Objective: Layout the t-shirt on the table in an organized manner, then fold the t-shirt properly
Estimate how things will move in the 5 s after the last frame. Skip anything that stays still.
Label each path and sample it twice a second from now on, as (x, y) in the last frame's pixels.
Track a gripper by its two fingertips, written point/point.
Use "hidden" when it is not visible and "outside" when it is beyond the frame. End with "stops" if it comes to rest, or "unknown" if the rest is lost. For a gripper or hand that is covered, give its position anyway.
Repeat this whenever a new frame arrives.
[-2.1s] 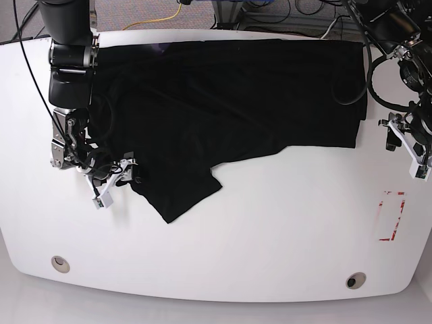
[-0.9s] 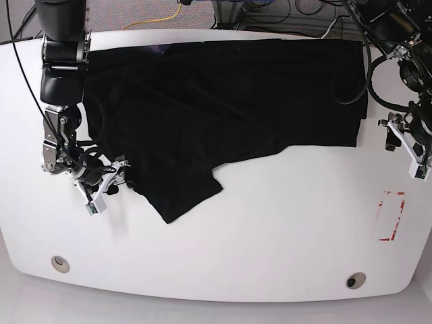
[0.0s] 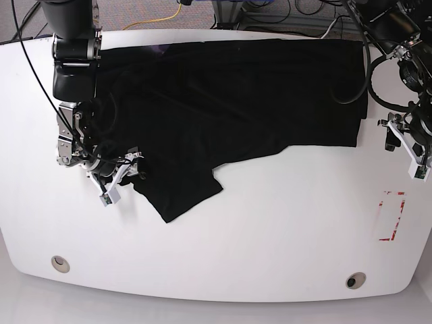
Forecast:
robot's left gripper: (409, 157)/(388, 152) (408, 153)/(387, 147) (408, 154)/(387, 148) (409, 153)/(387, 147) (408, 151)/(386, 145) (408, 151)/(386, 145) (408, 151)/(386, 145) (401, 143)/(380, 137) (383, 141)/(364, 139) (366, 140)/(349, 139) (354, 144)/(337, 141)
robot's right gripper: (150, 178)/(132, 183) (149, 177)/(131, 184) (135, 181)/(116, 187) (136, 176)/(118, 180) (152, 179)/(134, 183) (157, 180)/(139, 183) (158, 179)/(143, 182) (151, 178)/(149, 179) stops

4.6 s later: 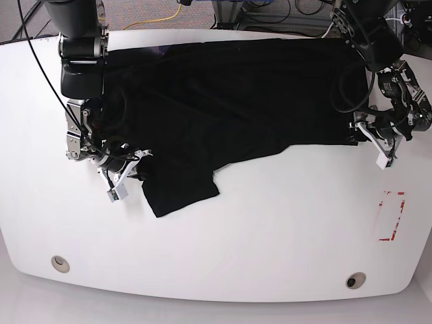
black t-shirt: (213, 109) (213, 110) (212, 112) (212, 113) (213, 119) (215, 116) (216, 111) (215, 104) (216, 97) (216, 93) (216, 89)
robot's left gripper: (362, 141)/(345, 140) (352, 144)/(335, 141) (339, 142)/(338, 141) (343, 156)/(342, 156) (345, 165)/(344, 165) (353, 162)/(352, 162) (364, 159)/(364, 159) (367, 151)/(366, 151) (372, 146)/(371, 146) (376, 144)/(376, 143) (383, 142)/(377, 140)
robot's right gripper: (151, 178)/(149, 178) (151, 178)/(150, 178) (151, 178)/(149, 178) (141, 183)/(139, 183) (137, 188)/(135, 189) (122, 180)/(121, 181) (117, 160)/(114, 161) (119, 143)/(117, 144) (110, 125)/(108, 127) (113, 101)/(111, 102) (121, 88)/(99, 99)

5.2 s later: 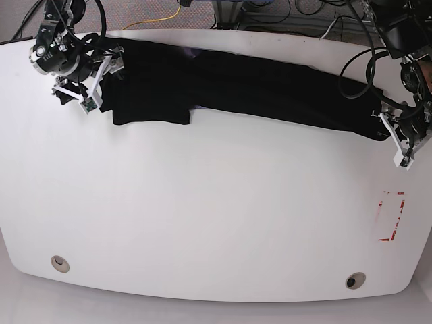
robot's left gripper: (392, 141)/(374, 135) (402, 144)/(381, 137) (405, 153)/(384, 144) (405, 151)/(384, 143) (403, 151)/(382, 143) stops
robot's right gripper: (121, 80)/(89, 96) (94, 105)/(61, 114) (127, 124)/(97, 134) (131, 122)/(102, 131) (135, 110)/(106, 119) (132, 108)/(113, 115) (131, 114)/(112, 120) (131, 114)/(113, 119) (136, 118)/(117, 123) (135, 119)/(121, 123) (129, 121)/(127, 122)

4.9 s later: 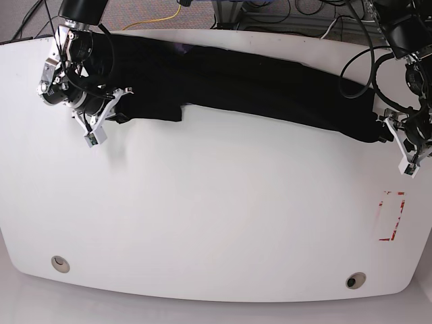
robot's left gripper: (400, 151)/(380, 143) (400, 148)/(379, 140) (400, 148)/(379, 140) (400, 149)/(379, 140) (400, 148)/(379, 140) (399, 148)/(378, 140) (399, 148)/(378, 140) (395, 160)/(374, 150) (373, 155)/(361, 148) (356, 128)/(353, 126) (352, 108)/(350, 106)
robot's right gripper: (129, 121)/(127, 121) (138, 119)/(137, 120) (144, 97)/(143, 98) (156, 71)/(156, 72) (158, 53)/(140, 73) (153, 35)/(135, 57) (163, 27)/(147, 50) (159, 67)/(145, 92) (154, 94)/(151, 96) (146, 88)/(144, 90) (153, 81)/(151, 83)

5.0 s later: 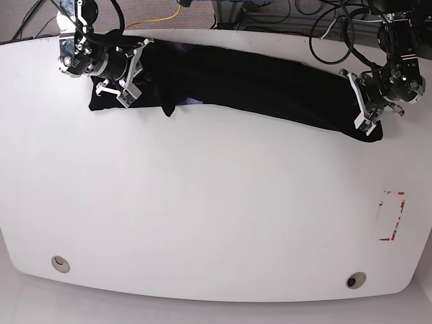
black t-shirt: (226, 82) (231, 111) (225, 128) stops
robot's left gripper: (352, 108)/(350, 106) (352, 122)/(349, 121) (352, 130)/(350, 129) (385, 142)/(379, 139) (415, 159)/(393, 157) (386, 149)/(369, 151) (371, 147)/(353, 148) (357, 146)/(340, 147) (345, 148)/(329, 148) (340, 141)/(335, 141) (351, 151)/(346, 149)
robot's right gripper: (153, 81)/(151, 83) (147, 112)/(145, 114) (136, 132)/(134, 133) stops

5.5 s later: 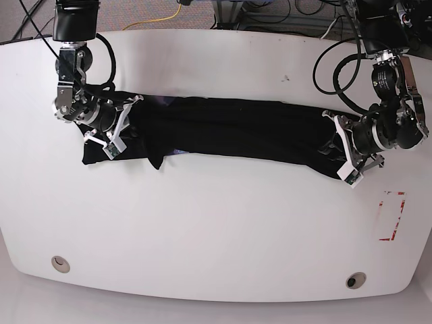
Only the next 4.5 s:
black t-shirt: (223, 131) (223, 131) (223, 131) (223, 131) (223, 131) (223, 131) (223, 132) (223, 131) (224, 135) (199, 136)
robot's left gripper: (325, 157)/(319, 153) (378, 168)/(355, 159) (391, 158)/(374, 160) (374, 154)/(357, 154) (361, 151)/(342, 151) (360, 152)/(341, 152) (338, 156)/(319, 155) (331, 151)/(327, 151) (339, 158)/(335, 157) (281, 165)/(277, 162)

